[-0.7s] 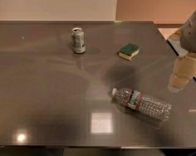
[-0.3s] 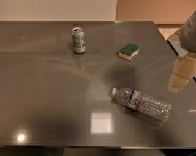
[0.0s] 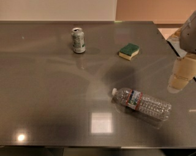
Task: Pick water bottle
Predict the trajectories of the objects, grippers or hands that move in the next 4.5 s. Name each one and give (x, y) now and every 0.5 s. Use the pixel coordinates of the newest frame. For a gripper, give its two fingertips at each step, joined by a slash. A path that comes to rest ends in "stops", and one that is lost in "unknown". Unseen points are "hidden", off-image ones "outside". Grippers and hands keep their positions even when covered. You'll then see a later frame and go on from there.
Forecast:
clear plastic water bottle: (142, 104) (142, 104) (142, 104) (142, 104) (142, 104) (142, 104) (144, 101) (146, 94) (149, 79) (150, 67)
robot gripper: (173, 91)/(168, 41) (165, 100)/(161, 48) (157, 108)/(155, 56) (148, 116)/(151, 66) (143, 120)/(148, 73) (141, 117)/(145, 86) (142, 111)/(145, 92) (146, 104)/(147, 85) (150, 88)/(149, 69) (152, 77)/(150, 58)

